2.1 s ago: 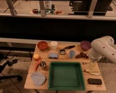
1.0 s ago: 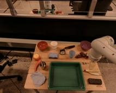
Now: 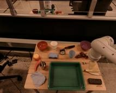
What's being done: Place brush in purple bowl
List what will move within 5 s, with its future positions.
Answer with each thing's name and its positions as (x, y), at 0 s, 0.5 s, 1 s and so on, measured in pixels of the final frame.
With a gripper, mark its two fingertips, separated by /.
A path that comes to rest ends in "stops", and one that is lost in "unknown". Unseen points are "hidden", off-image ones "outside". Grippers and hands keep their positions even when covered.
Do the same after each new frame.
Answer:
robot's right gripper: (90, 68)/(87, 55) (81, 63)/(78, 51) (73, 59)/(71, 48) (67, 58)/(66, 46) (63, 57)/(62, 46) (63, 58)/(62, 46) (58, 57)/(57, 46) (56, 57)/(55, 46) (52, 59)/(51, 48) (50, 60)/(48, 49) (51, 60)/(48, 51)

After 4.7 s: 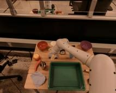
blue scrub brush: (53, 56) (53, 56) (53, 56) (54, 56) (55, 55) (59, 52) (65, 48) (71, 46) (73, 45) (74, 45) (80, 44)
robot's right gripper: (50, 60)/(48, 50) (51, 60)/(49, 51) (53, 60)/(50, 51) (52, 58)/(51, 53) (52, 55)/(52, 55) (56, 51)/(56, 51) (64, 47)/(64, 47) (71, 45)/(71, 44) (72, 44)/(72, 44) (72, 44)/(72, 43) (79, 43)/(79, 42)

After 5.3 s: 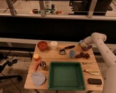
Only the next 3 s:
blue scrub brush: (83, 44) (83, 42) (86, 43) stops
robot's right gripper: (82, 43)/(82, 43) (82, 41)/(82, 41) (85, 42)/(85, 42) (85, 42)/(85, 41) (85, 43)/(86, 41) (83, 45)/(87, 38) (83, 46)/(88, 38)

